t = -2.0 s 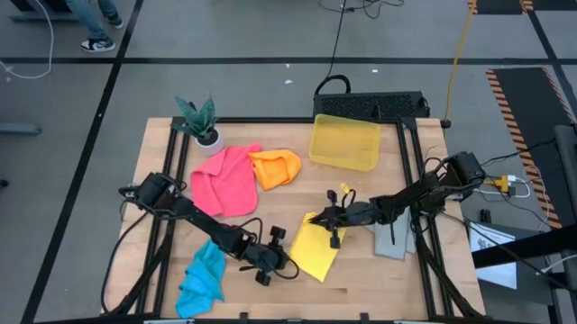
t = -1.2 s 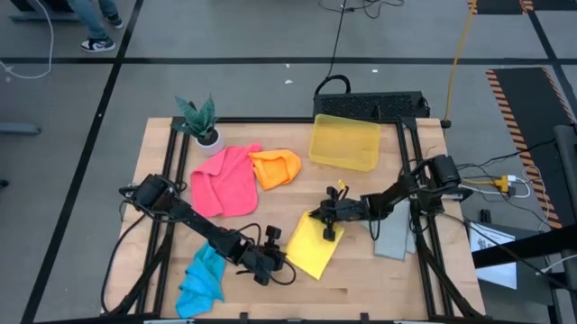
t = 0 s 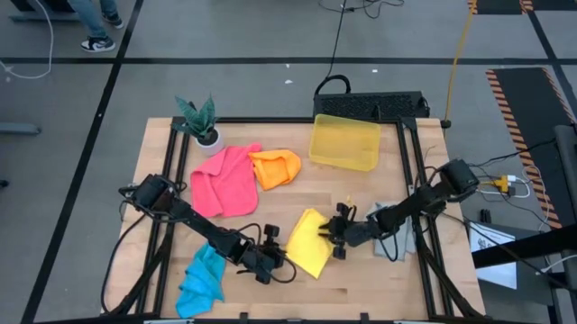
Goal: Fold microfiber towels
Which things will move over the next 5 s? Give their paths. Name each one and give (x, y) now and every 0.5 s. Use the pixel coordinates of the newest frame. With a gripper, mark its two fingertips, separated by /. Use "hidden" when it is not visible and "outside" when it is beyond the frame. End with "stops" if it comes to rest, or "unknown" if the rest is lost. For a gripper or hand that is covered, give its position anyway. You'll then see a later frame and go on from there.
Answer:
yellow microfiber towel: (312, 243) (313, 241) (302, 242) (301, 241) (303, 236) (305, 234) (306, 236) (305, 237) (305, 238) stops
robot's left gripper: (283, 252)/(283, 253) (280, 250)/(279, 252) (273, 251)/(272, 253) (273, 248)/(273, 250) (262, 248)/(262, 250) (296, 256)/(296, 258) (298, 256)/(298, 258) (297, 258)/(297, 260) (295, 259)/(295, 261) stops
robot's right gripper: (321, 232)/(322, 227) (335, 230)/(336, 225) (331, 244)/(330, 238) (324, 233)/(325, 231) (327, 228)/(327, 228) (325, 230)/(326, 230) (335, 215)/(335, 214) (331, 226)/(331, 226) (336, 220)/(336, 220) (332, 234)/(332, 234) (333, 232)/(333, 232)

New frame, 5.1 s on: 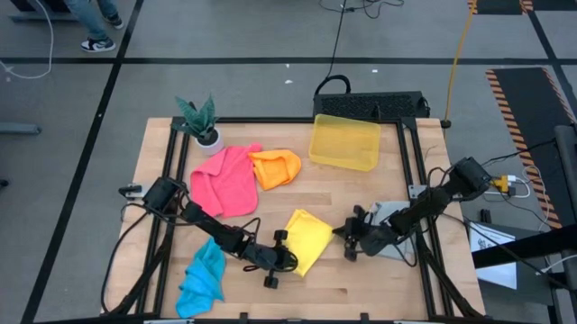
yellow microfiber towel: (304, 242) (303, 244) (302, 245) (300, 246) (298, 247) (305, 239) (316, 229) (316, 229) (316, 229) (316, 227) (312, 234)
robot's left gripper: (293, 263)/(293, 265) (293, 262)/(293, 264) (296, 273)/(296, 275) (278, 251)/(278, 253) (285, 262)/(285, 264) (273, 256)/(273, 258) (289, 264)/(289, 266) (290, 261)/(290, 263) (291, 258)/(291, 260) (291, 259)/(291, 261) (295, 246)/(295, 248)
robot's right gripper: (335, 228)/(335, 228) (332, 229)/(332, 229) (327, 241)/(327, 241) (329, 224)/(329, 224) (317, 232)/(317, 232) (317, 237)/(317, 237) (312, 244)/(312, 244) (305, 246)/(305, 242) (305, 257)/(305, 247) (303, 253)/(303, 246) (304, 263)/(304, 263)

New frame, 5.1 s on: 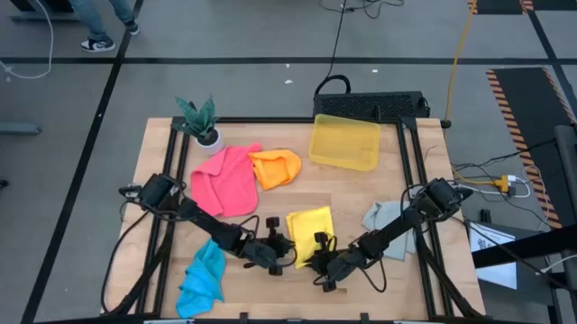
yellow microfiber towel: (311, 236) (312, 241) (312, 246) stops
robot's right gripper: (304, 264)/(304, 264) (306, 271)/(306, 271) (301, 263)/(300, 256) (298, 230)/(298, 221) (299, 223)/(299, 218) (298, 227)/(298, 227) (301, 226)/(301, 224) (301, 224)/(301, 219) (299, 232)/(299, 231) (297, 245)/(297, 245) (293, 229)/(293, 229)

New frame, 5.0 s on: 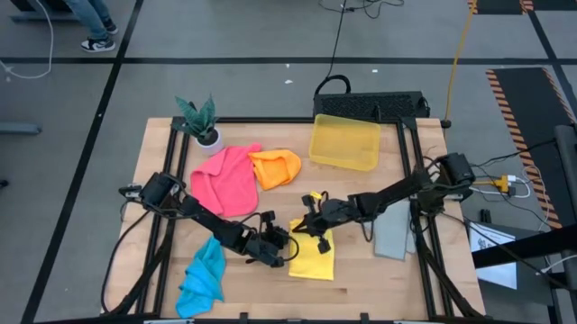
yellow microfiber towel: (312, 249) (312, 249) (312, 249) (311, 248) (307, 244) (298, 239) (293, 238) stops
robot's left gripper: (290, 233)/(291, 235) (290, 233)/(290, 235) (290, 233)/(290, 235) (288, 239)/(288, 241) (290, 244)/(290, 246) (276, 241)/(276, 243) (286, 245)/(286, 248) (293, 247)/(291, 254) (292, 227)/(292, 240) (295, 230)/(296, 243) (294, 237)/(294, 237)
robot's right gripper: (293, 229)/(293, 229) (299, 245)/(299, 245) (291, 224)/(291, 224) (291, 219)/(291, 219) (295, 223)/(295, 223) (308, 241)/(308, 241) (296, 240)/(296, 240) stops

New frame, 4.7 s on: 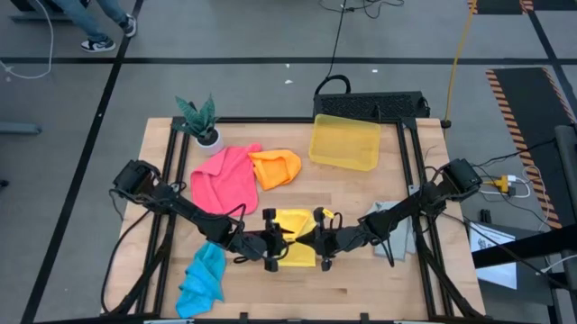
yellow microfiber towel: (293, 238) (293, 238) (292, 238) (289, 237) (285, 234) (280, 231) (279, 230) (276, 229) (274, 229) (273, 234) (272, 235)
robot's left gripper: (294, 233)/(295, 241) (292, 241)/(292, 241) (276, 231)/(276, 231) (266, 209)/(266, 210) (265, 209)/(265, 210) (262, 218)/(262, 218) (257, 212)/(257, 212) (255, 211)/(255, 212) (252, 220)/(252, 220) (243, 213)/(244, 214) (246, 224)/(246, 225)
robot's right gripper: (296, 239)/(296, 239) (297, 231)/(297, 229) (302, 252)/(301, 243) (304, 261)/(302, 251) (296, 266)/(294, 256) (296, 262)/(295, 253) (297, 261)/(296, 252) (296, 250)/(296, 247) (298, 248)/(298, 247) (301, 242)/(301, 242) (294, 263)/(293, 257)

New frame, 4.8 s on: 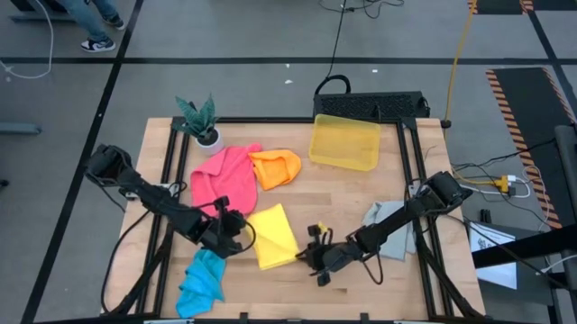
yellow microfiber towel: (272, 237) (272, 233) (272, 232) (271, 241) (271, 244) (271, 242) (273, 247) (280, 277) (280, 257) (278, 240) (277, 236)
robot's left gripper: (247, 221)/(247, 221) (246, 224)/(246, 225) (255, 233)/(255, 234) (265, 254)/(265, 254) (261, 246)/(261, 246) (261, 246)/(261, 247) (265, 251)/(265, 252) (260, 269)/(259, 271) (271, 225)/(271, 226) (268, 201)/(268, 201) (265, 189)/(266, 191)
robot's right gripper: (295, 258)/(295, 256) (294, 266)/(293, 259) (312, 218)/(313, 215) (293, 261)/(292, 255) (286, 269)/(284, 259) (293, 252)/(293, 252) (295, 253)/(295, 253) (304, 297)/(304, 297) (300, 227)/(300, 227) (316, 210)/(317, 206) (318, 249)/(317, 242)

